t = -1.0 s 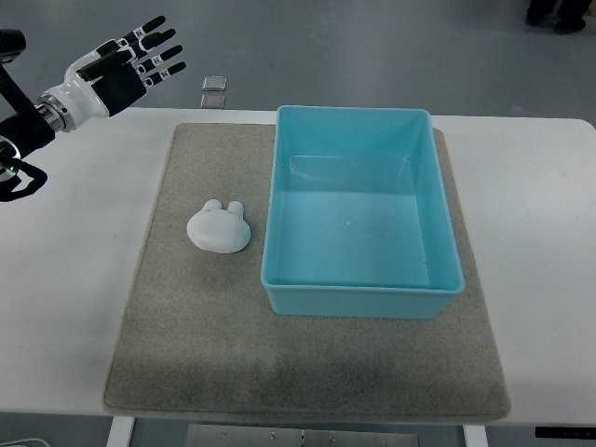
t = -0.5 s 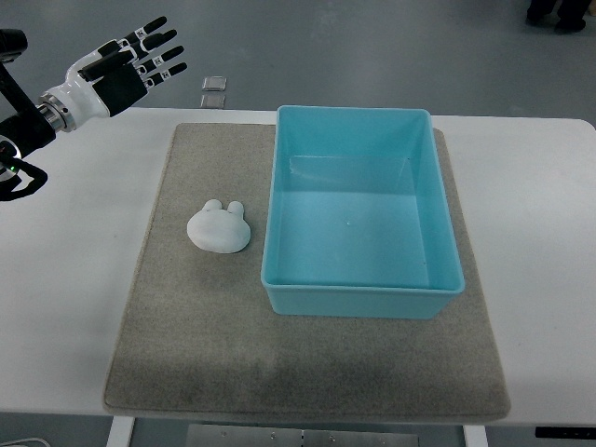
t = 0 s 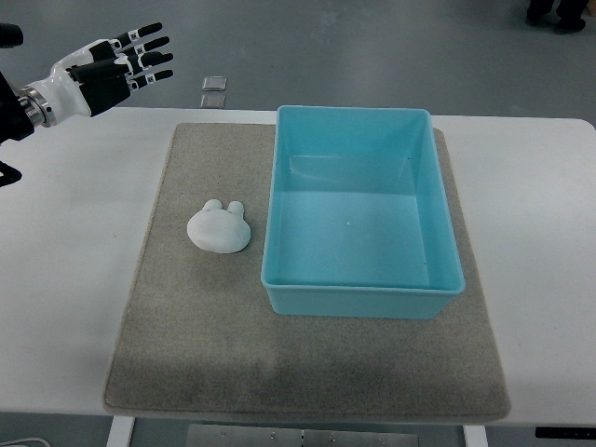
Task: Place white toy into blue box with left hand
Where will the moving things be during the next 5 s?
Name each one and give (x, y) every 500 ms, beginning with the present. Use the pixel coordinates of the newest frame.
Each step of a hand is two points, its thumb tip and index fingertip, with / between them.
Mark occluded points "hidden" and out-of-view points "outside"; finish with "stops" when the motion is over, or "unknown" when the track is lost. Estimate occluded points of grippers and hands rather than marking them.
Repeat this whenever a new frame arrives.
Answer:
white bunny plush toy: (219, 228) (219, 228) (219, 228) (219, 228) (219, 228) (215, 230) (208, 220) (187, 172) (189, 101) (241, 96) (302, 130)
black and white robot hand: (163, 58)/(162, 25) (160, 95)/(162, 33) (174, 168)/(195, 100) (188, 241)/(229, 167) (207, 260)/(250, 191) (214, 255)/(242, 219) (211, 237)/(230, 211) (191, 189)/(208, 162) (195, 119)/(211, 89) (246, 114)/(265, 83) (303, 148)/(326, 119)

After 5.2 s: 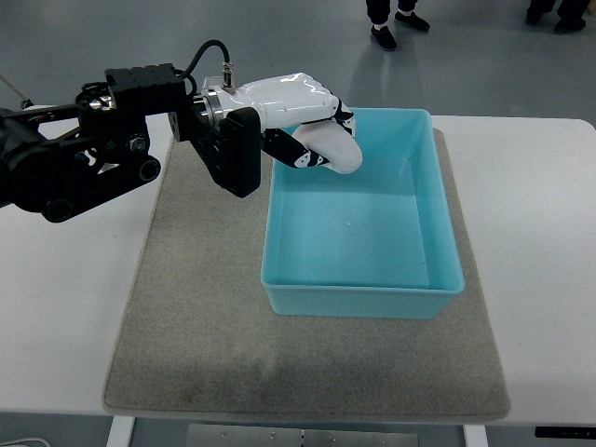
white bunny plush toy: (329, 145) (352, 176) (346, 203) (351, 210) (356, 206) stops
black and white robot hand: (329, 162)/(353, 135) (352, 192)/(375, 168) (348, 199)/(396, 144) (338, 157)/(375, 74) (315, 87)/(315, 15) (256, 35)/(239, 1) (196, 30)/(179, 1) (180, 42)/(163, 12) (175, 52)/(157, 22) stops

